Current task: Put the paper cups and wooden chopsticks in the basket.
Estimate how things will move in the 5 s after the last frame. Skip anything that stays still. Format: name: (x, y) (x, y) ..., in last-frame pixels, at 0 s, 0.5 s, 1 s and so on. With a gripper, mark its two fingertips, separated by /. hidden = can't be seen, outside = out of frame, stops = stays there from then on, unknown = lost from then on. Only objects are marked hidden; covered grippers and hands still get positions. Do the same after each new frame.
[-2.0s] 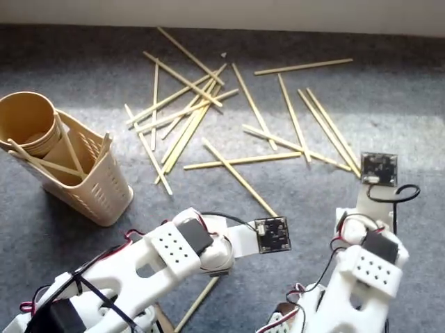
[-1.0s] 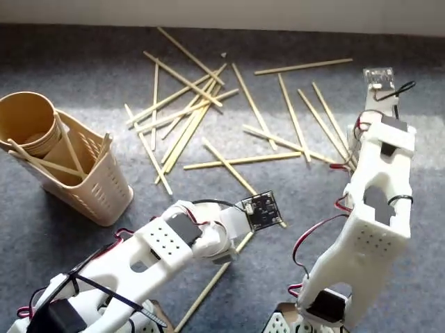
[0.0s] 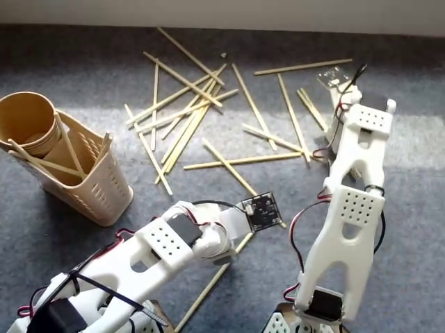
beige plastic basket: (75, 169) (75, 169) (75, 169) (75, 169) (75, 169) (75, 169) (75, 169) (75, 169) (66, 175) (68, 181) (71, 182)
stack of brown paper cups: (38, 136) (38, 136) (38, 136) (38, 136) (38, 136) (38, 136) (38, 136) (38, 136) (31, 143) (34, 148) (38, 148)
wooden chopstick: (327, 134) (349, 106) (371, 78) (348, 112) (326, 153) (325, 153) (325, 153) (327, 153) (322, 153) (318, 154) (313, 126)
wooden chopstick: (331, 133) (351, 105) (371, 78) (348, 112) (327, 153) (326, 153) (326, 153) (327, 153) (322, 153) (319, 154) (313, 126)
wooden chopstick: (217, 278) (217, 278) (217, 278) (217, 278) (217, 278) (214, 276) (205, 244) (186, 202) (95, 130) (49, 89) (71, 110)
left gripper: (214, 253)/(220, 262) (209, 241)/(225, 258) (203, 229)/(229, 254) (204, 250)/(228, 276) (202, 256)/(225, 278) (207, 257)/(225, 273) (204, 241)/(207, 248) (188, 198)/(191, 205) (94, 123)/(100, 126) (46, 80)/(54, 81) (67, 103)/(75, 105)
right gripper: (330, 140)/(337, 136) (348, 117)/(356, 114) (367, 94)/(375, 93) (346, 126)/(354, 124) (325, 171)/(333, 170) (325, 171)/(333, 170) (325, 171)/(333, 170) (325, 171)/(333, 170) (321, 171)/(328, 170) (317, 171)/(325, 169) (310, 140)/(317, 139)

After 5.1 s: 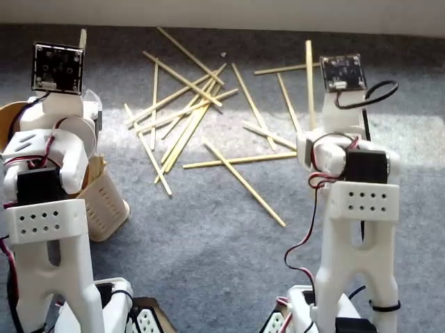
wooden chopstick: (311, 119) (277, 71) (194, 64) (117, 80) (66, 89) (47, 106) (56, 125) (64, 144) (71, 164) (70, 165) (70, 168)
wooden chopstick: (312, 119) (278, 71) (195, 64) (117, 80) (67, 89) (47, 104) (52, 115) (64, 136) (75, 161) (74, 163) (73, 165)
wooden chopstick: (75, 114) (87, 177) (91, 177) (92, 178) (92, 178) hidden hidden hidden (92, 178) (91, 179) (89, 182)
left gripper: (72, 109)/(79, 110) (17, 69)/(89, 67) outside outside outside outside outside outside outside (13, 182)/(42, 176) (33, 196)/(54, 193)
right gripper: (308, 132)/(316, 131) (270, 64)/(282, 65) (183, 54)/(197, 53) (105, 73)/(118, 69) (54, 83)/(67, 78) (34, 101)/(47, 96) (50, 122)/(60, 117) (93, 102)/(105, 95) (141, 71)/(157, 62) (258, 120)/(274, 115) (306, 182)/(321, 180)

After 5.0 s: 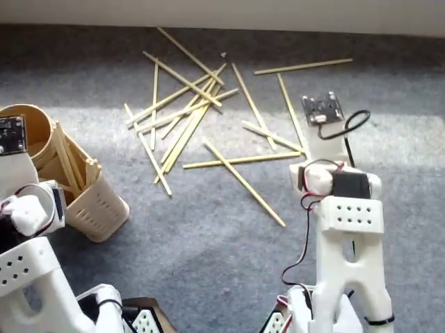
beige plastic basket: (69, 185) (92, 169) (153, 175) (200, 196) (204, 206) (198, 208) stops
stack of brown paper cups: (35, 151) (84, 123) (166, 117) (232, 144) (231, 159) (217, 167) stops
wooden chopstick: (70, 168) (101, 159) (165, 154) (218, 185) (211, 203) (199, 212) stops
wooden chopstick: (73, 165) (104, 160) (169, 156) (221, 188) (217, 205) (206, 213) stops
wooden chopstick: (89, 182) (108, 180) (168, 178) (213, 205) (199, 220) (180, 227) stops
left gripper: (33, 196)/(54, 193) (61, 164)/(69, 164) (128, 147)/(136, 149) (184, 171)/(191, 175) (182, 187)/(189, 192) (154, 173)/(189, 200) (101, 120)/(155, 146) (43, 122)/(94, 115) (93, 113)/(131, 108) (129, 108)/(164, 108) (138, 112)/(160, 134)
right gripper: (306, 182)/(321, 180) (321, 221)/(337, 222) (321, 221)/(337, 222) (321, 221)/(337, 222) (321, 221)/(337, 222) (321, 221)/(336, 222) (319, 224)/(335, 225) (317, 228)/(333, 228) (313, 227)/(329, 228) (306, 231)/(321, 230) (305, 233)/(320, 232)

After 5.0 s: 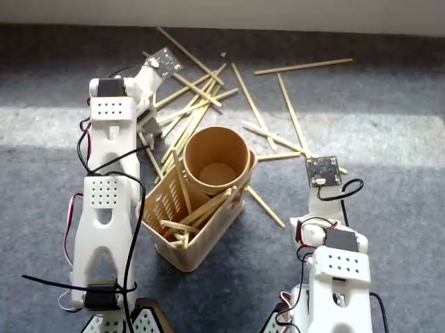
wooden chopstick: (172, 98) (150, 97) (113, 102) (107, 122) (125, 130) (148, 82) (181, 135) (202, 157) (179, 151) (177, 182) (177, 186)
wooden chopstick: (186, 111) (158, 106) (113, 105) (107, 126) (125, 134) (148, 85) (181, 139) (202, 161) (223, 182) (225, 185) (225, 186)
wooden chopstick: (183, 79) (171, 70) (151, 60) (151, 71) stops
wooden chopstick: (191, 56) (186, 52) (179, 46) stops
wooden chopstick: (155, 104) (147, 105) (135, 106) (132, 107) (131, 108) hidden (131, 108) stops
wooden chopstick: (148, 149) (141, 152) (131, 155) stops
left gripper: (139, 112)/(159, 135) (129, 110)/(139, 123) (100, 113)/(105, 119) (95, 136)/(101, 140) (113, 148)/(118, 152) (134, 102)/(141, 107) (166, 151)/(175, 155) (187, 171)/(195, 177) (169, 153)/(219, 190) (156, 155)/(195, 178) (72, 141)/(128, 146)
right gripper: (305, 233)/(320, 232) (305, 233)/(320, 232) (304, 233)/(319, 232) (302, 233)/(317, 232) (300, 235)/(316, 234) (300, 235)/(316, 234) (300, 235)/(316, 234) (300, 235)/(315, 234) (300, 237)/(315, 235) (300, 237)/(315, 235) (276, 169)/(294, 164)

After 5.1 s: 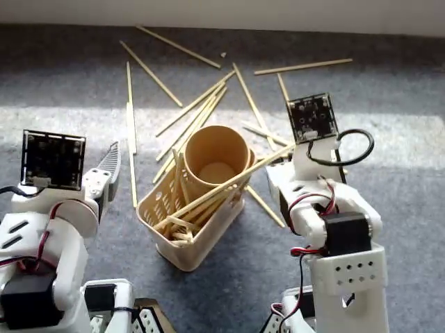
beige plastic basket: (197, 207) (197, 207) (197, 207) (197, 207) (197, 207) (197, 207) (197, 207) (197, 207) (197, 207) (191, 202) (184, 197)
wooden chopstick: (199, 212) (199, 212) (199, 212) (199, 212) (199, 212) (199, 212) (199, 212) (199, 212) (199, 212) (189, 207) (178, 203)
wooden chopstick: (205, 212) (205, 212) (205, 212) (205, 212) (205, 212) (205, 212) (205, 212) (205, 212) (205, 212) (195, 208) (185, 204)
wooden chopstick: (184, 224) (184, 224) (184, 224) (184, 224) (184, 224) (184, 224) (184, 224) (184, 224) (184, 224) (169, 219) (155, 215)
wooden chopstick: (225, 186) (225, 185) (225, 185) (222, 183) (212, 175) (215, 173) (215, 174) (217, 176) (217, 176) (186, 163) (155, 149)
left gripper: (59, 139)/(118, 142) (56, 140)/(114, 142) (53, 142)/(110, 142) (48, 144)/(105, 142) (38, 135)/(98, 133) (100, 114)/(156, 126) (200, 118)/(235, 147) (191, 156)/(209, 173) (203, 160)/(228, 187) (176, 149)/(196, 168) (149, 138)/(163, 148)
right gripper: (273, 158)/(291, 153) (281, 153)/(299, 148) (288, 148)/(307, 143) (286, 136)/(303, 133) (276, 114)/(292, 118) (324, 143)/(338, 148) (351, 188)/(363, 194) (339, 203)/(350, 210) (332, 203)/(344, 209) stops

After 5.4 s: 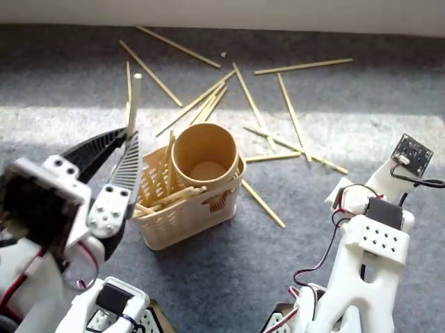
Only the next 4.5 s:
wooden chopstick: (131, 139) (134, 162) (137, 184) (140, 199) (143, 184) (145, 178) stops
wooden chopstick: (254, 107) (254, 107) (254, 107) (254, 107) (254, 107) (254, 107) (254, 107) (254, 107) (242, 112) (239, 113)
wooden chopstick: (294, 118) (294, 118) (294, 118) (294, 118) (294, 118) (294, 118) (294, 118) (294, 118) (285, 132) (286, 140)
wooden chopstick: (295, 148) (295, 148) (295, 148) (295, 148) (295, 148) (295, 148) (295, 148) (295, 148) (302, 154) (305, 161)
left gripper: (127, 129)/(137, 133) (94, 121)/(122, 121) (61, 113)/(107, 109) (38, 115)/(95, 108) (55, 159)/(99, 153) (61, 176)/(100, 171) (62, 176)/(101, 171) (63, 177)/(102, 172) (63, 177)/(102, 172) (67, 175)/(105, 172)
right gripper: (332, 203)/(344, 209) (333, 198)/(348, 204) (333, 194)/(352, 198) (330, 183)/(352, 185) (312, 149)/(336, 140) (298, 143)/(323, 128) (293, 148)/(315, 130) (290, 150)/(308, 135) (302, 159)/(311, 151) (306, 164)/(313, 158)

